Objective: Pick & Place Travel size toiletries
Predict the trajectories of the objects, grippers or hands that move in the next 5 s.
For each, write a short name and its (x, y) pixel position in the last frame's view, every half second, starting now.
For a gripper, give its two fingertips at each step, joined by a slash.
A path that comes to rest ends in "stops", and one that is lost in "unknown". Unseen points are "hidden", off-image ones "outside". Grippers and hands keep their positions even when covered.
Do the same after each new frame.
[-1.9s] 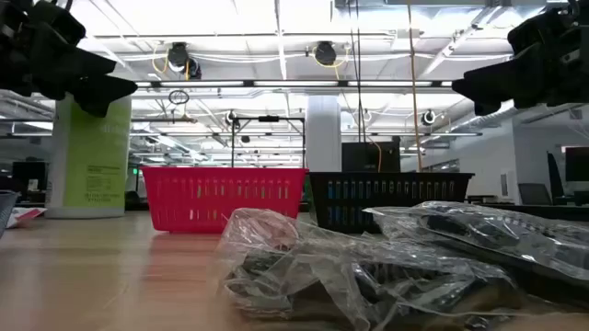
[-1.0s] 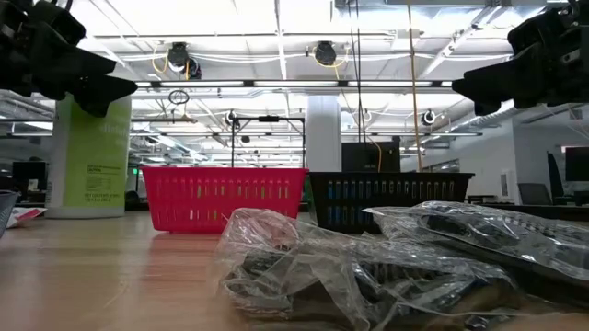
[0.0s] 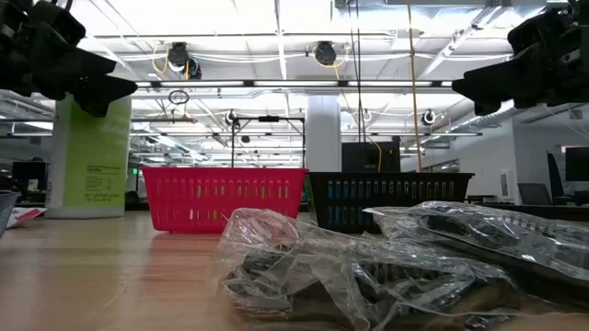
robot's right gripper: (470, 84)/(459, 90) (470, 84)/(459, 90) (470, 84)/(459, 90) (470, 83)/(458, 89) (468, 37)/(457, 53) (455, 46)/(448, 58) outside outside (572, 88)/(578, 104) outside outside

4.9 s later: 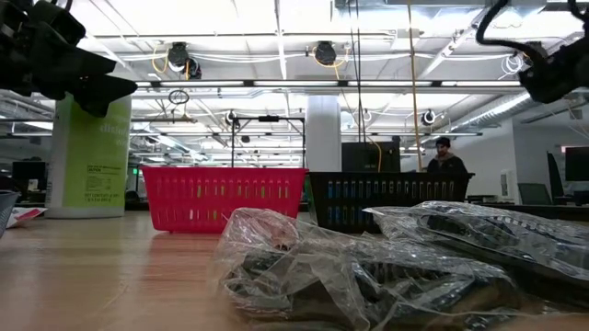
slim dark computer mouse: hidden hidden hidden hidden hidden hidden hidden (388, 80) (357, 140) (353, 167) (352, 181)
robot's right gripper: outside outside outside outside outside (561, 74)/(555, 104) (437, 2)/(431, 22) (369, 70)/(372, 76) (352, 138)/(358, 141) (353, 146)/(360, 148) (347, 139)/(357, 144)

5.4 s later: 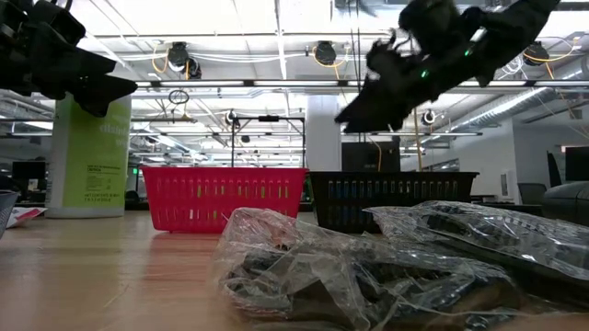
bulky gray computer mouse: (577, 204) (577, 204) (577, 204) (576, 204) (572, 203) (560, 192) (464, 111) (394, 65) (346, 51) (394, 37) (413, 83)
robot's right gripper: (346, 101)/(350, 110) (411, 36)/(407, 58) (579, 90)/(581, 113) outside outside outside (475, 83)/(469, 112) (347, 56)/(355, 78) (336, 35)/(342, 54) (398, 23)/(398, 34) (410, 81)/(420, 90)

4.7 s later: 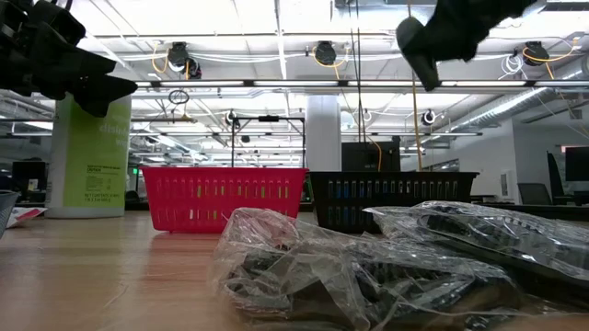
bulky gray computer mouse: (419, 52) (408, 110) (389, 130) (370, 150) (354, 165) hidden hidden hidden hidden hidden hidden
robot's right gripper: (411, 45)/(415, 54) (392, 93)/(403, 103) (355, 116)/(367, 129) (341, 138)/(355, 147) (339, 135)/(356, 148) (322, 93)/(332, 113) outside/(338, 20) outside outside outside outside/(473, 4)

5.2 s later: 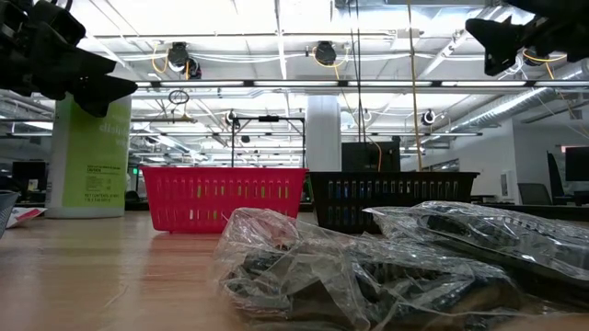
black item in flat clear bag: (497, 241) (497, 241) (497, 241) (497, 241) (497, 241) (497, 241) (497, 241) (498, 242) (503, 251) (504, 246) (498, 164)
dark item in crinkled clear bag: (368, 278) (368, 278) (368, 278) (368, 278) (368, 278) (368, 278) (368, 278) (368, 278) (367, 277) (359, 275) (350, 276)
robot's left gripper: (138, 85)/(117, 66) (138, 85)/(117, 67) (138, 85)/(117, 67) (138, 80)/(118, 61) (142, 65)/(125, 43) (142, 62)/(125, 40) stops
robot's right gripper: outside/(471, 10) outside/(477, 15) (495, 10)/(476, 26) (495, 1)/(477, 13) (495, 15)/(477, 31) outside/(479, 14) outside/(473, 23) (523, 123)/(451, 126) (527, 213)/(454, 210) (503, 211)/(466, 209) (479, 205)/(478, 205)

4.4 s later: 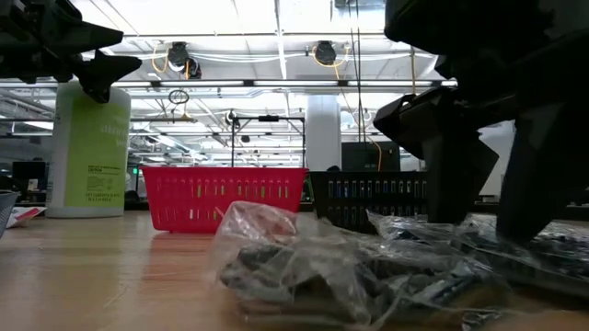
black item in flat clear bag: (504, 257) (498, 175) (492, 92) (473, 36) (399, 88) (361, 140) (365, 154) (364, 155) hidden hidden hidden
dark item in crinkled clear bag: (361, 275) (351, 276) (341, 277) (333, 278) stops
robot's right gripper: (508, 211)/(463, 210) (482, 208)/(479, 208) (470, 156)/(470, 156) outside/(429, 0) (365, 56)/(365, 56) (367, 108)/(367, 108) (371, 113)/(371, 113) (371, 112)/(370, 113) (423, 63)/(397, 81) (484, 121)/(442, 132) (494, 132)/(443, 138)

